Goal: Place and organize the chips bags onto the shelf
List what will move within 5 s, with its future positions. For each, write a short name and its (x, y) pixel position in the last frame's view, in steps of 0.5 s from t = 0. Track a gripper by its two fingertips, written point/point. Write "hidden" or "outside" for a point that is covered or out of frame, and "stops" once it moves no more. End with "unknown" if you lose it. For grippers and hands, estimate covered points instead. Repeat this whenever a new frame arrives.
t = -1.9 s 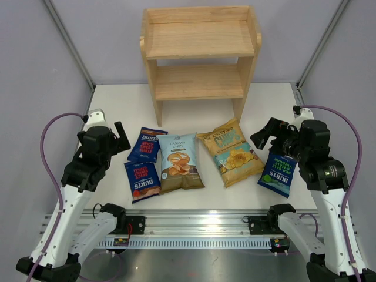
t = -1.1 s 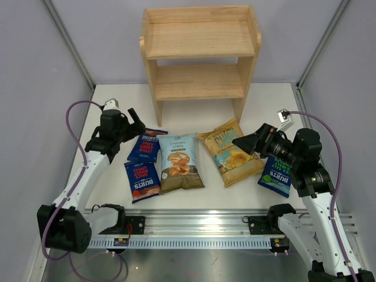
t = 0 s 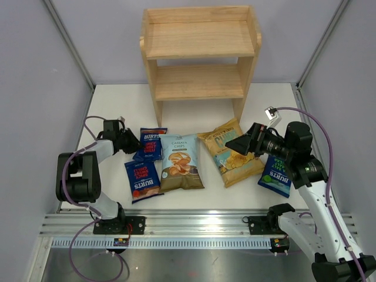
blue spicy sweet chilli chips bag: (150, 145) (144, 138) (157, 127) (172, 129) (180, 126) (187, 121) (202, 52) (195, 30) (192, 37) (189, 40) (188, 41)
robot's left gripper: (143, 147)/(144, 146) (138, 135)/(138, 135) (147, 123)/(147, 123) (165, 125)/(165, 125) (172, 129)/(172, 128) (149, 129)/(164, 126) (120, 131)/(141, 126) (107, 139)/(131, 136) (108, 142)/(132, 140) (109, 142)/(133, 140) (111, 143)/(135, 141)
robot's right gripper: (226, 144)/(236, 144) (225, 141)/(234, 143) (188, 145)/(196, 150) (180, 130)/(187, 138) (183, 128)/(186, 131) (189, 122)/(190, 123) (208, 48)/(210, 48) (197, 29)/(199, 30) (196, 36)/(199, 39) (192, 41)/(203, 46) (198, 44)/(210, 46)

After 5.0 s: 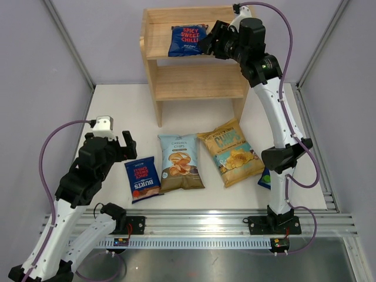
blue spicy sweet chilli chips bag: (188, 41) (188, 41) (181, 39) (169, 41) stops
blue spicy sweet chilli chips bag: (143, 179) (143, 179) (143, 179) (143, 179) (143, 179) (143, 179) (143, 179) (143, 179) (146, 179) (146, 179) (140, 163)
robot's left gripper: (111, 143)/(135, 142) (112, 144)/(136, 143) (114, 144)/(137, 144) (115, 145)/(138, 145) (114, 147)/(137, 145) (109, 166)/(127, 154) (117, 181)/(132, 166) (121, 183)/(135, 169) (130, 172)/(138, 164) (137, 169)/(137, 169) (133, 152)/(133, 152)
robot's right gripper: (198, 44)/(210, 46) (202, 33)/(210, 35) (191, 37)/(197, 38) (181, 36)/(187, 37) (182, 33)/(196, 35) (206, 61)/(226, 57) (213, 125)/(226, 118) (213, 135)/(225, 127) (209, 138)/(221, 130) (208, 137)/(219, 130) (189, 141)/(199, 138)

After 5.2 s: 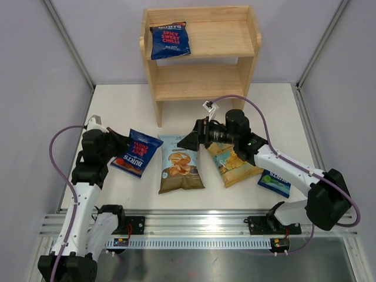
blue spicy sweet chilli chips bag: (136, 153) (150, 141) (158, 141) (169, 140) (181, 144) (181, 138) (176, 118) (181, 101) (185, 92) (189, 85) (207, 56)
robot's left gripper: (131, 138)/(131, 138) (144, 125)/(144, 125) (155, 123)/(155, 123) (148, 122)/(164, 125) (174, 134)/(178, 146) (181, 141)/(181, 142) (175, 118)/(176, 119) (175, 97)/(175, 97) (181, 94)/(180, 94) (182, 95)/(182, 90) (121, 99)/(138, 94)
robot's right gripper: (178, 144)/(187, 140) (166, 145)/(174, 138) (164, 143)/(167, 139) (175, 141)/(176, 140) (187, 148)/(187, 147) (187, 148)/(188, 140) (197, 138)/(208, 129) (194, 133)/(196, 126) (191, 116)/(192, 110) (193, 112)/(194, 111) (226, 66)/(227, 68)

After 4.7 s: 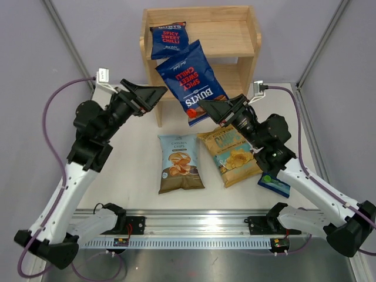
blue spicy sweet chilli chips bag: (192, 82) (221, 33) (217, 24) (212, 25) (213, 25) (212, 31) (210, 32) (208, 31) (204, 32) (206, 32) (207, 34)
robot's left gripper: (155, 92)/(165, 86) (112, 110)/(133, 105) (106, 128)/(129, 124) (104, 133)/(128, 130) (104, 134)/(129, 131) (107, 134)/(131, 132) (111, 135)/(134, 134) (111, 136)/(134, 136) stops
robot's right gripper: (200, 100)/(202, 99) (223, 49)/(225, 53) (216, 35)/(218, 40) (211, 36)/(214, 42) (206, 29)/(214, 40) (203, 36)/(214, 47) (205, 42)/(215, 49) (203, 43)/(209, 47) (199, 43)/(203, 48) (202, 40)/(212, 48) (207, 48)/(211, 52)

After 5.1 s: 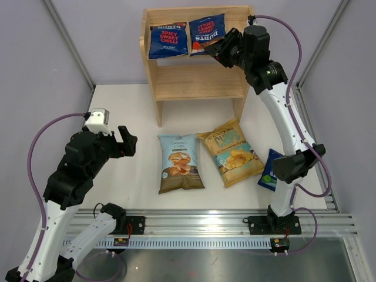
blue and green sea salt and vinegar chips bag: (278, 173) (278, 173) (278, 173) (278, 173) (278, 173) (278, 173) (278, 173) (278, 172) (277, 172) (276, 169) (273, 151)
robot's left gripper: (114, 137)/(136, 137) (115, 137)/(137, 137) (115, 138)/(137, 138) (115, 138)/(138, 138) (141, 141)/(159, 142) (168, 147)/(183, 148) (152, 155)/(170, 158) (152, 156)/(169, 161) (150, 157)/(168, 163) (150, 157)/(168, 163) (167, 153)/(183, 160)
robot's right gripper: (206, 49)/(210, 52) (198, 44)/(203, 50) (200, 42)/(207, 53) (201, 62)/(211, 72) (217, 84)/(234, 90) (260, 133)/(277, 145) (271, 146)/(288, 157) (265, 153)/(281, 160) (269, 160)/(273, 162) (274, 154)/(274, 154) (281, 134)/(281, 134)

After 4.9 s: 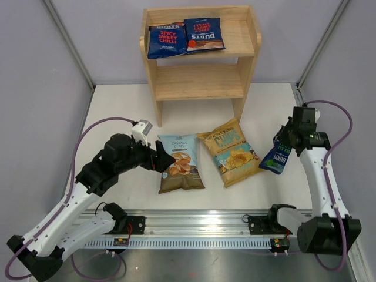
blue and green sea salt and vinegar chips bag: (278, 155) (252, 133) (242, 122) (237, 124) (234, 127) (225, 125) (207, 116) (210, 116) (215, 118) stops
robot's left gripper: (158, 153)/(175, 159) (191, 150)/(206, 165) (203, 143)/(219, 161) (217, 136)/(234, 154) (226, 137)/(236, 147) (227, 140)/(231, 143) (205, 131)/(207, 134) (214, 138)/(214, 141) (213, 136)/(212, 138) (218, 137)/(215, 143) (210, 139)/(210, 144)
robot's right gripper: (281, 140)/(281, 140) (259, 119)/(259, 119) (249, 110)/(249, 110) (247, 114)/(247, 114) (243, 118)/(243, 118) (242, 114)/(241, 122) (233, 113)/(234, 119) (228, 118)/(224, 118) (231, 124)/(226, 121) (226, 117)/(225, 117) (224, 116)/(224, 116)

